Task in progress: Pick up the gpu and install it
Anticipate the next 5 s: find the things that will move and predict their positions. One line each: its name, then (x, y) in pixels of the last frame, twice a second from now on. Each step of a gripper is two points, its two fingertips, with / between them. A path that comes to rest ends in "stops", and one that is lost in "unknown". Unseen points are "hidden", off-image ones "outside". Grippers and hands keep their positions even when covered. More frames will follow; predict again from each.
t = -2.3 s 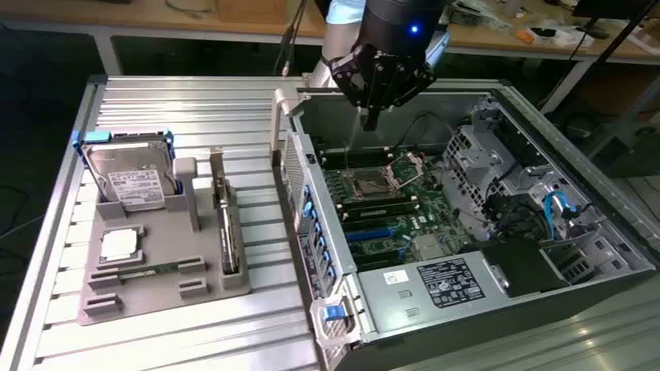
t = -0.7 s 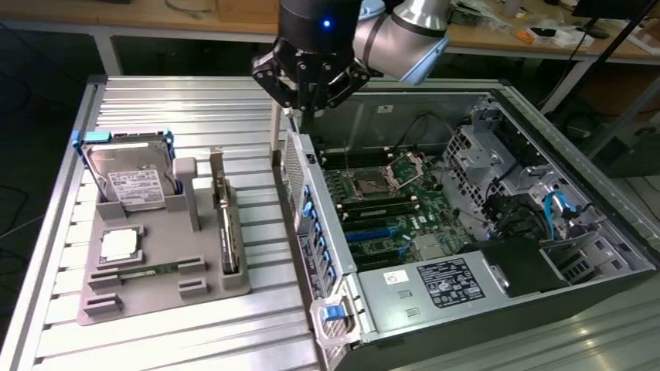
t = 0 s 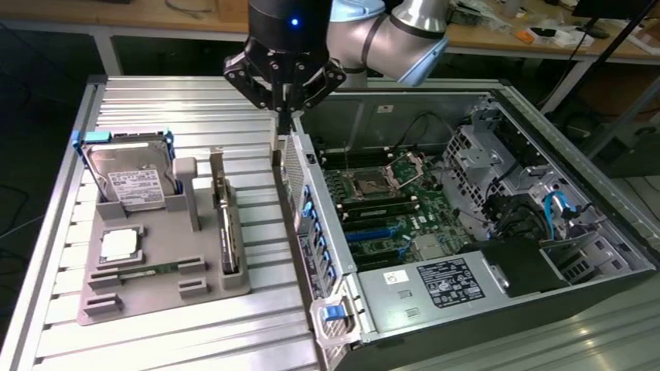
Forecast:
gripper: (280, 131)/(279, 131) (255, 132)/(255, 132) (234, 134)/(234, 134) (212, 137)/(211, 137) (199, 139)/(198, 139) (199, 139)/(198, 139) (199, 139)/(198, 139) (199, 139)/(198, 139) (209, 139)/(188, 139) (217, 137)/(179, 138) (217, 138)/(176, 139)

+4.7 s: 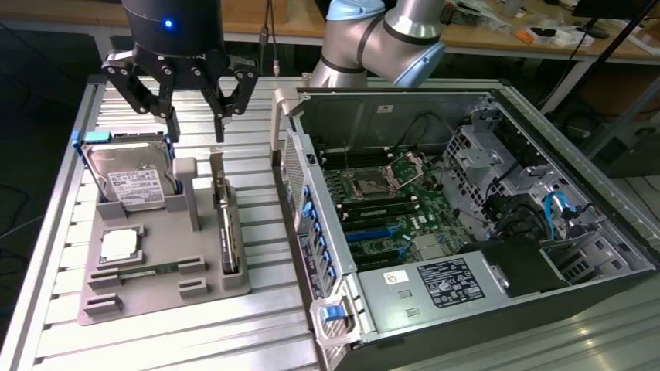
gripper: (218, 137)/(178, 138) (214, 140)/(173, 141) (212, 143)/(171, 145) (213, 144)/(171, 145) (213, 148)/(173, 150) (214, 155)/(174, 158) (217, 168)/(176, 171) (231, 174)/(190, 176) (232, 179)/(192, 182) (234, 185)/(195, 188) (242, 188)/(204, 192)

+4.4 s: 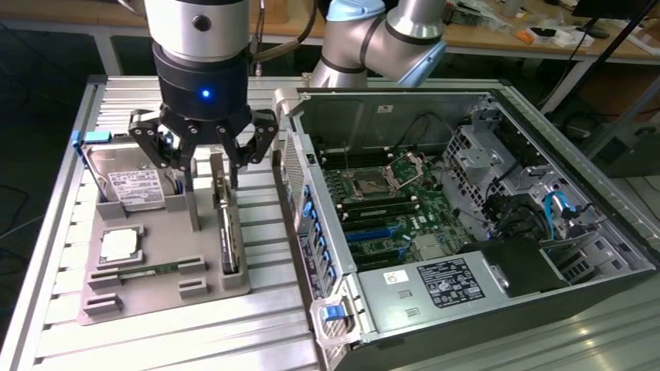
gripper: (232, 184)/(193, 187) (241, 188)/(203, 191) (243, 192)/(206, 196) (243, 197)/(206, 200) (240, 202)/(204, 206) (239, 207)/(203, 210) (239, 211)/(204, 215) (239, 217)/(205, 221) (244, 223)/(211, 227) stops

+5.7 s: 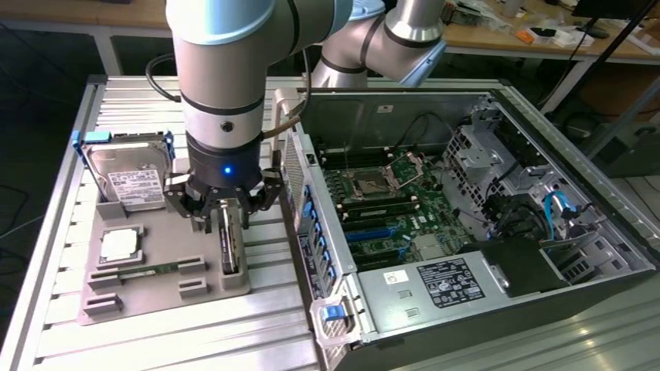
gripper: (245, 224)/(212, 228) (241, 225)/(217, 228) (235, 226)/(222, 227) (235, 226)/(222, 227) (235, 226)/(222, 227) (235, 225)/(222, 226) (235, 224)/(222, 225) (235, 221)/(222, 223) (234, 218)/(222, 220) (234, 216)/(221, 217) (234, 212)/(221, 213)

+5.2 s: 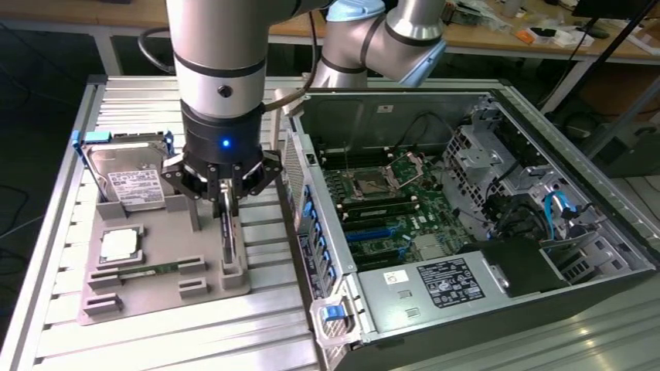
graphics card: (226, 209) (226, 206) (226, 203) (225, 198) (225, 194) (225, 189) (224, 182) (224, 173) (223, 168) (223, 162) (223, 158)
gripper: (234, 210)/(220, 211) (233, 206)/(220, 207) (233, 202)/(219, 203) (233, 198)/(219, 199) (232, 193)/(218, 195) (232, 188)/(218, 189) (231, 179)/(216, 181) (231, 172)/(215, 173) (230, 165)/(214, 166) (230, 158)/(214, 159) (231, 153)/(215, 154)

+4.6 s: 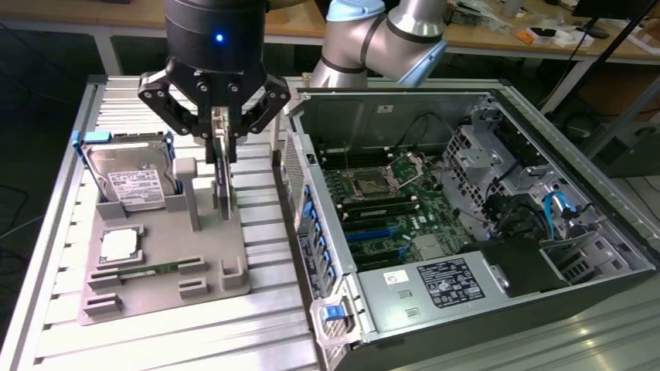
graphics card: (223, 161) (224, 156) (232, 149) (244, 142) (258, 136) (274, 133) (290, 129) (305, 127) (320, 127) (335, 127) (350, 126)
gripper: (230, 158)/(214, 158) (232, 152)/(215, 153) (239, 144)/(223, 145) (250, 137)/(233, 137) (263, 129)/(247, 129) (280, 122)/(263, 123) (297, 118)/(281, 119) (313, 115)/(298, 115) (330, 113)/(315, 113) (346, 110)/(331, 111) (361, 108)/(346, 108)

